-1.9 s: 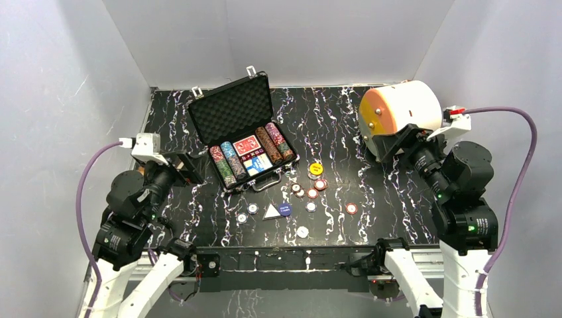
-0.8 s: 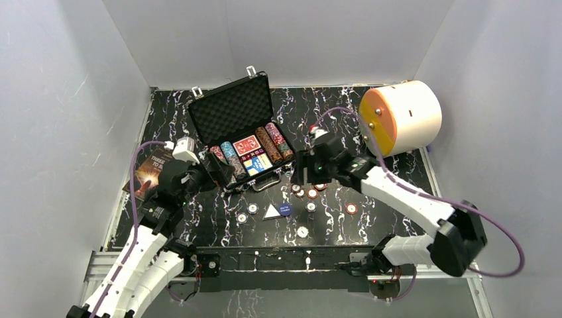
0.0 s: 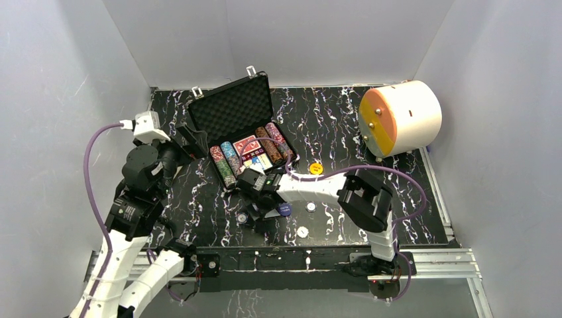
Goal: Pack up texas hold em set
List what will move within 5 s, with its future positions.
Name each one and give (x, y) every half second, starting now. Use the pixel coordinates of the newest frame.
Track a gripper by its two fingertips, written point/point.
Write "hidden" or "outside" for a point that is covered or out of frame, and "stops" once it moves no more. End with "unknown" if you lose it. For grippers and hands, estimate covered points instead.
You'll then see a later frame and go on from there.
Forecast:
clear triangular button: (271, 213) (271, 213) (272, 213) hidden hidden hidden hidden hidden (246, 145) stops
robot's left gripper: (178, 138)/(204, 132) (179, 144)/(205, 138) (180, 146)/(207, 139) (171, 145)/(198, 136) (156, 144)/(184, 133) (161, 147)/(189, 136) (164, 150)/(192, 140) (166, 151)/(194, 141) (176, 155)/(203, 146) (189, 160)/(214, 152) (190, 161)/(215, 153)
robot's right gripper: (257, 214)/(277, 202) (261, 219)/(278, 208) (263, 218)/(278, 210) (257, 201)/(274, 194) (240, 150)/(256, 144) (239, 151)/(254, 144) (239, 149)/(253, 141) (237, 149)/(253, 140) (263, 155)/(282, 148) (278, 207)/(295, 200) (281, 214)/(297, 208)

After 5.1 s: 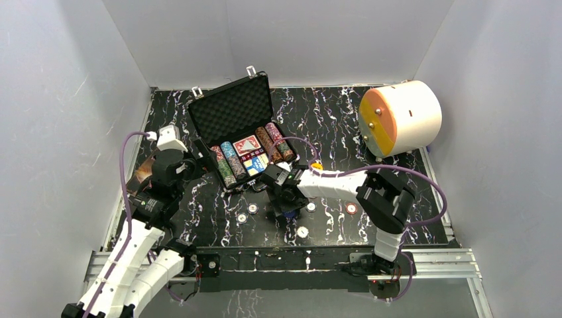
blue small blind button: (290, 212) (290, 212) hidden hidden hidden hidden hidden hidden (249, 143) stops
robot's left gripper: (190, 161)/(215, 153) (190, 160)/(215, 153) (186, 158)/(211, 149) (176, 158)/(202, 148) (175, 159)/(201, 149) (176, 159)/(201, 149) (176, 159)/(202, 149) (184, 159)/(209, 151) (199, 158)/(223, 152) stops
robot's right gripper: (281, 214)/(298, 207) (283, 213)/(295, 208) (274, 193)/(286, 188) (245, 152)/(257, 147) (240, 149)/(251, 143) (242, 144)/(253, 138) (240, 146)/(255, 139) (276, 139)/(295, 134) (304, 176)/(325, 176) (307, 176)/(324, 176) (306, 171)/(319, 171)

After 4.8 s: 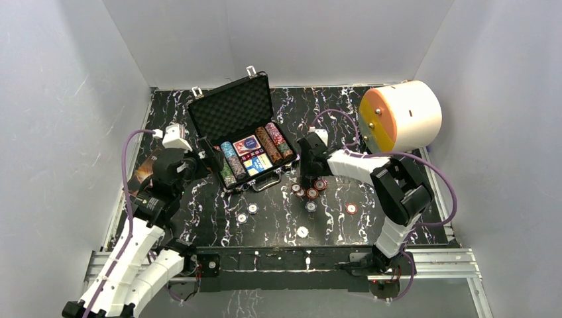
robot's left gripper: (199, 159)/(223, 153) (201, 160)/(225, 154) (199, 160)/(222, 154) (189, 159)/(214, 152) (188, 161)/(213, 153) (189, 161)/(214, 153) (193, 160)/(217, 153) stops
robot's right gripper: (305, 172)/(318, 172) (297, 179)/(310, 183) (291, 176)/(303, 180) (256, 158)/(269, 157) (253, 162)/(267, 158) (259, 160)/(275, 156) (306, 167)/(324, 167) (304, 178)/(322, 177) (306, 174)/(322, 172) (307, 171)/(320, 170) (294, 159)/(307, 158)

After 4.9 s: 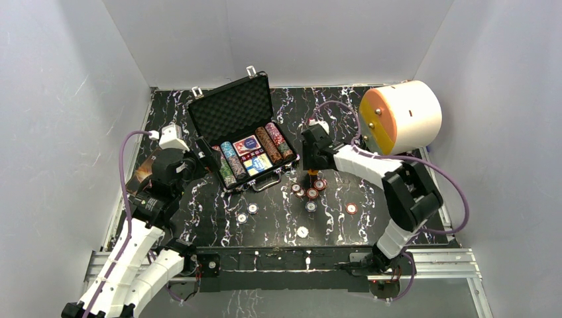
yellow big blind button: (313, 171) (293, 168) (274, 165) (260, 163) stops
robot's left gripper: (195, 160)/(219, 153) (192, 160)/(216, 153) (191, 162)/(216, 154) (192, 161)/(217, 155) (209, 160)/(232, 157) (213, 162)/(235, 158) stops
robot's right gripper: (307, 166)/(320, 165) (272, 160)/(285, 157) (255, 161)/(267, 157) (251, 161)/(266, 155) (285, 166)/(302, 162) (290, 190)/(304, 186) (288, 186)/(301, 182) (289, 182)/(297, 179) (296, 187)/(303, 184) (291, 189)/(306, 184) (291, 193)/(306, 185)

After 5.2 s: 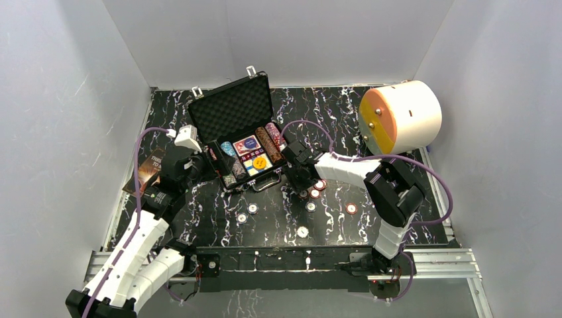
robot's left gripper: (212, 164)/(234, 159) (213, 165)/(235, 160) (213, 166)/(235, 161) (220, 171)/(241, 165) (247, 185)/(265, 181) (271, 182)/(281, 183) (277, 178)/(279, 178) (275, 179)/(276, 179) (276, 158)/(276, 159) stops
robot's right gripper: (296, 192)/(305, 187) (293, 193)/(306, 187) (298, 195)/(308, 191) (296, 188)/(307, 186) (284, 176)/(295, 178) (278, 174)/(286, 181) (275, 172)/(283, 179) (286, 154)/(299, 164) (304, 163)/(320, 168) (309, 164)/(325, 169) (310, 164)/(327, 169)

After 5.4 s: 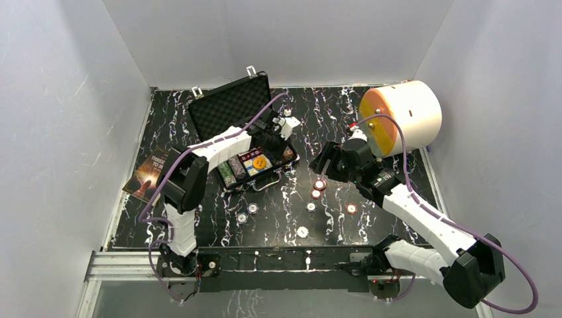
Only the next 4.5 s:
red poker chip: (322, 184) (322, 184) (322, 184) (322, 184) (322, 184) (321, 184) (321, 184) hidden (301, 166) (297, 165)
robot's left gripper: (279, 157)/(281, 159) (274, 145)/(284, 154) (240, 146)/(263, 153) (237, 160)/(259, 166) (240, 164)/(262, 169) (241, 165)/(263, 170) (241, 165)/(263, 170) (246, 167)/(267, 172) (276, 169)/(292, 175) (289, 166)/(298, 167)
robot's right gripper: (310, 164)/(327, 169) (310, 167)/(327, 172) (311, 181)/(332, 182) (317, 176)/(332, 177) (322, 176)/(336, 177) (315, 181)/(331, 181) (317, 182)/(328, 183) (313, 159)/(324, 161) (301, 161)/(309, 168) (295, 160)/(301, 169)

